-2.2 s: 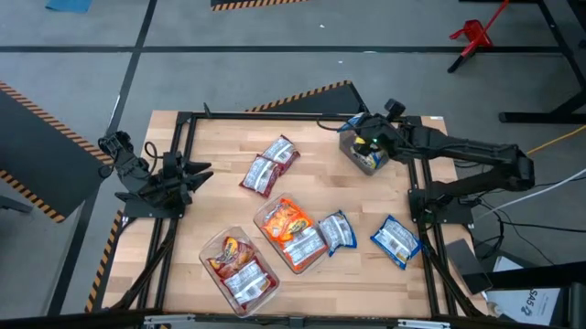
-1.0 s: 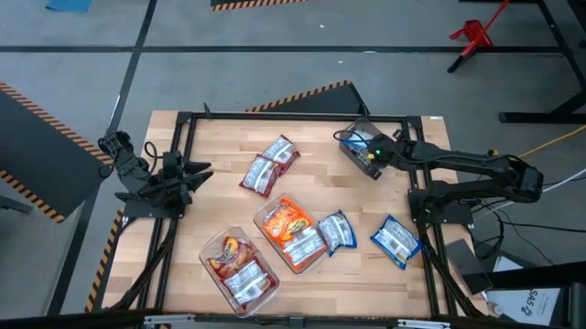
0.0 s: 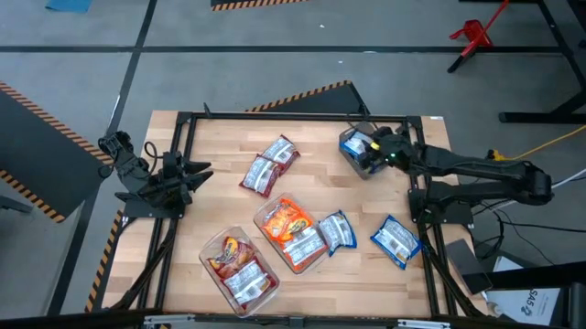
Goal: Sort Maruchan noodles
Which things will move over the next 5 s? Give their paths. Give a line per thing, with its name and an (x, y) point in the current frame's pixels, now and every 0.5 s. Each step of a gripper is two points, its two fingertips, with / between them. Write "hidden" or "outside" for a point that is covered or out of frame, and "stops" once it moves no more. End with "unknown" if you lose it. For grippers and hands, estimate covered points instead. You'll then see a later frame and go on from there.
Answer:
blue snack packet: (396, 241) (396, 241) (396, 241) (396, 241) (396, 241) (396, 241) (390, 239) (372, 222) (375, 184) (377, 154) (377, 155)
robot's right gripper: (362, 140)/(369, 136) (361, 153)/(367, 149) (361, 156)/(367, 152) (385, 205)/(391, 203) (388, 232)/(395, 227) (380, 240)/(393, 230) (377, 235)/(379, 234) (364, 213)/(364, 213) (370, 143)/(370, 143) stops

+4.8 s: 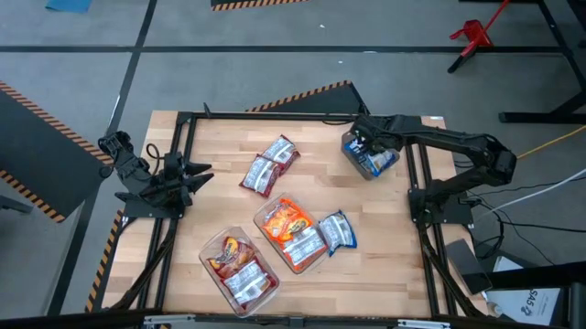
robot's right gripper: (370, 146)/(371, 146) (363, 139)/(369, 136) (369, 148)/(374, 146) (363, 147)/(365, 146) (370, 144)/(371, 143) (372, 154)/(373, 153) (352, 164)/(353, 163) (346, 217)/(352, 208) (339, 226)/(350, 216) (340, 226)/(352, 217) (349, 221)/(351, 218)

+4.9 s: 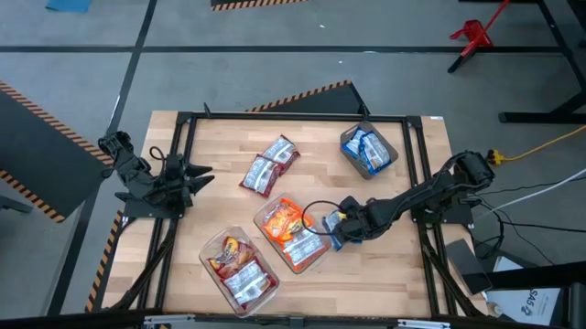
blue snack packet: (342, 228) (346, 218) (353, 181) (359, 144) (361, 126) (361, 134) (359, 138) stops
robot's right gripper: (346, 222)/(352, 218) (352, 208)/(352, 208) (354, 181)/(354, 181) (367, 139)/(367, 139) (365, 114)/(365, 114) (370, 128)/(370, 128) (371, 124)/(376, 127) (357, 119)/(364, 118) (354, 130)/(362, 129) (352, 116)/(360, 114) (335, 135)/(338, 129)

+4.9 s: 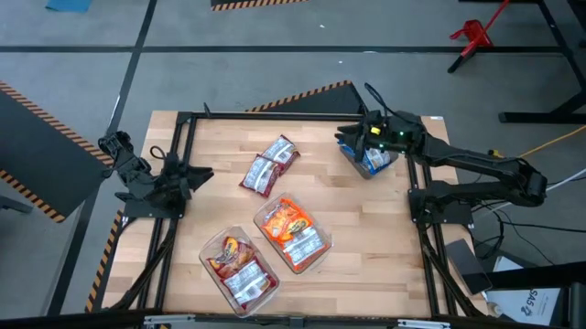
dark red snack packet: (261, 175) (261, 175) (261, 175) (261, 175) (261, 175) (261, 175) (261, 175) (264, 173) (267, 172) (270, 168) (294, 164)
dark red snack packet: (279, 155) (279, 155) (279, 155) (279, 155) (279, 155) (279, 155) (280, 155) (282, 154) (285, 154) (290, 153) (308, 146)
robot's left gripper: (213, 170)/(214, 174) (212, 168)/(214, 172) (211, 166)/(213, 169) (212, 164)/(216, 167) (227, 170)/(233, 174) stops
robot's right gripper: (335, 134)/(338, 129) (335, 140)/(337, 134) (329, 151)/(330, 146) (318, 167)/(321, 162) (308, 155)/(313, 145) (273, 170)/(278, 155) (274, 172)/(281, 160) (279, 168)/(284, 163) (281, 164)/(281, 164) (277, 155)/(277, 155) (300, 147)/(300, 147)

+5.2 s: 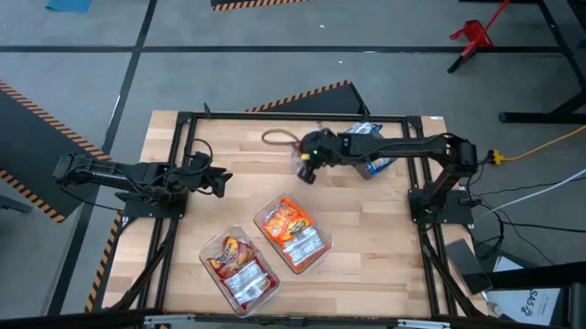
dark red snack packet: (303, 162) (308, 180) (328, 197) (337, 218) (336, 226) (336, 227) (337, 224) (327, 214) (310, 199) (294, 185) (290, 181)
dark red snack packet: (315, 143) (324, 163) (338, 182) (346, 197) stops
robot's right gripper: (303, 157)/(303, 157) (312, 167)/(312, 167) (330, 182)/(330, 182) (342, 198)/(342, 198) (340, 214)/(342, 201) (330, 221)/(329, 206) (331, 219)/(331, 209) (326, 207)/(326, 207) (303, 186)/(303, 186) (301, 186)/(301, 183) (311, 189)/(309, 170)

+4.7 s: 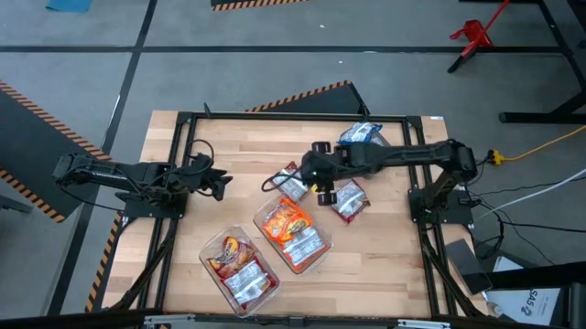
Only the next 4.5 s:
dark red snack packet: (290, 182) (290, 181) (290, 179) (292, 175) (265, 184) (245, 215) (239, 263) (239, 275) (242, 278) (245, 281)
robot's right gripper: (312, 183)/(311, 172) (310, 192)/(306, 172) (301, 188)/(299, 173) (303, 179)/(303, 178) (287, 162)/(288, 162) (258, 212)/(258, 212) (247, 260)/(247, 259) (263, 282)/(263, 282) (256, 275)/(256, 275) (248, 276)/(248, 275)

